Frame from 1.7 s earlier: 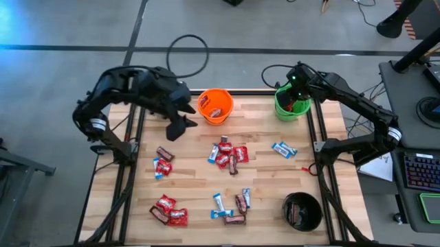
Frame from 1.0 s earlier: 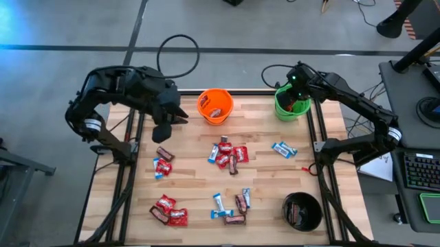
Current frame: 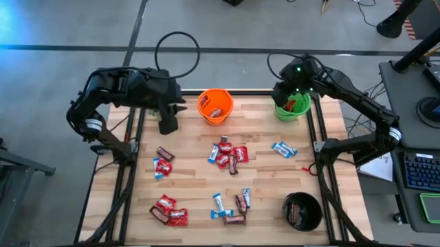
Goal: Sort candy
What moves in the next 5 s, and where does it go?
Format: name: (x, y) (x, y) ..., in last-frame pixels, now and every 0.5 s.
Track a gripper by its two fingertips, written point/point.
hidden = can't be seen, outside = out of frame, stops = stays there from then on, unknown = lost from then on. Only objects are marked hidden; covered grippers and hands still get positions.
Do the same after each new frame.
robot's left gripper: (186, 103)/(187, 108) (184, 95)/(185, 99) (172, 71)/(174, 75) (160, 59)/(162, 62) (159, 56)/(161, 59) (161, 55)/(162, 59) (164, 59)/(166, 63) (166, 61)/(168, 64) (170, 66)/(172, 69) (159, 69)/(163, 74) (148, 105)/(151, 109)
robot's right gripper: (273, 88)/(276, 85) (264, 82)/(268, 78) (247, 73)/(251, 69) (241, 66)/(246, 62) (249, 66)/(253, 63) (274, 73)/(280, 69) (278, 93)/(282, 91) (285, 112)/(289, 109) (278, 118)/(281, 114) (277, 121)/(280, 116) (276, 121)/(279, 117)

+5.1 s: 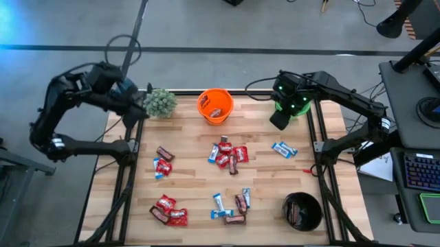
robot's left gripper: (147, 112)/(150, 116) (147, 134)/(149, 139) (148, 130)/(149, 137) (152, 130)/(151, 137) (160, 135)/(159, 143) (164, 142)/(162, 149) (164, 146)/(161, 153) (167, 147)/(164, 154) (166, 148)/(164, 154) (165, 149)/(163, 156) (162, 153)/(162, 153)
robot's right gripper: (275, 121)/(278, 116) (273, 119)/(277, 116) (282, 124)/(287, 120) stops

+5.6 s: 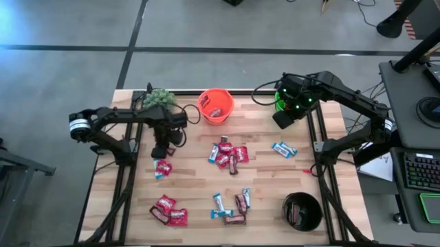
brown candy bar: (167, 150) (179, 130) (188, 116) (194, 109) (205, 100) (210, 100) stops
robot's left gripper: (165, 149)/(165, 149) (177, 130)/(177, 130) (185, 115)/(185, 115) (192, 109)/(192, 109) (205, 101)/(205, 101) (209, 101)/(209, 101) stops
robot's right gripper: (283, 124)/(287, 121) (283, 122)/(287, 119) (277, 124)/(282, 120) (253, 123)/(258, 118) (229, 106)/(232, 103) (219, 109)/(222, 105) (212, 106)/(215, 102) stops

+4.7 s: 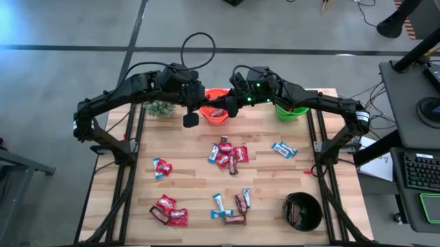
brown candy bar: (212, 101) (212, 101) (212, 101) (211, 104) (244, 115) (274, 135) (291, 167) (298, 192) hidden hidden hidden
robot's left gripper: (211, 103)/(211, 103) (211, 104)/(211, 104) (210, 103)/(210, 103) (206, 101)/(206, 107) (196, 102)/(195, 110) (193, 106)/(192, 113) (189, 108)/(188, 115) (187, 106)/(187, 114) (185, 107)/(184, 115) (183, 108)/(182, 115) (180, 108)/(179, 116)
robot's right gripper: (212, 103)/(214, 101) (213, 103)/(214, 101) (213, 102)/(213, 101) (216, 102)/(216, 102) (245, 115)/(245, 115) (278, 136)/(278, 135) (292, 165)/(292, 164) (303, 192)/(303, 191) (308, 210)/(308, 210) (306, 211)/(310, 208) (301, 207)/(307, 202)

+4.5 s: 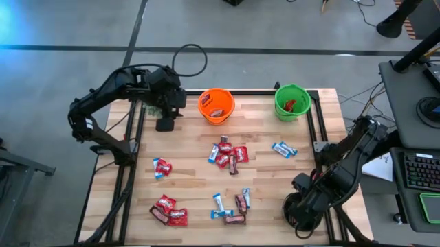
robot's left gripper: (183, 108)/(182, 115) (180, 108)/(179, 116) (177, 108)/(176, 118) (176, 108)/(175, 119) (177, 108)/(175, 118) (172, 95)/(172, 107) (169, 91)/(171, 102) (165, 81)/(170, 91) stops
robot's right gripper: (306, 211)/(310, 208) (301, 207)/(307, 202) (286, 180)/(293, 175) (277, 165)/(285, 158) (279, 149)/(286, 142) (286, 144)/(292, 138) (293, 147)/(300, 141) (291, 149)/(297, 143) (287, 148)/(293, 143) (287, 151)/(293, 146) (287, 151)/(293, 147)

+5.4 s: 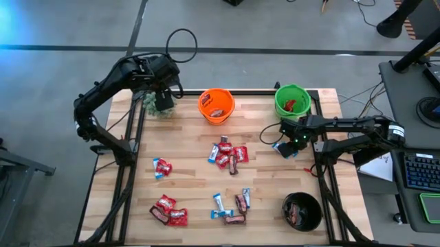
blue candy bar: (289, 149) (289, 144) (274, 108) (265, 95) (253, 85) (230, 88) (217, 96) (216, 108) (218, 113) stops
robot's left gripper: (164, 80)/(168, 90) (164, 80)/(167, 90) (161, 77)/(165, 87) (159, 77)/(161, 82) (159, 78)/(160, 80) (157, 78)/(158, 79) (155, 77)/(155, 79) (154, 76)/(154, 78) (152, 73)/(155, 80) (162, 91)/(165, 98) (157, 119)/(159, 125)
robot's right gripper: (291, 151)/(292, 150) (289, 146)/(290, 146) (276, 114)/(276, 114) (276, 87)/(276, 87) (255, 88)/(255, 88) (233, 92)/(233, 92) (217, 91)/(218, 90) (219, 95)/(222, 90) (223, 100)/(226, 95) (232, 105)/(234, 99) (236, 107)/(239, 102)

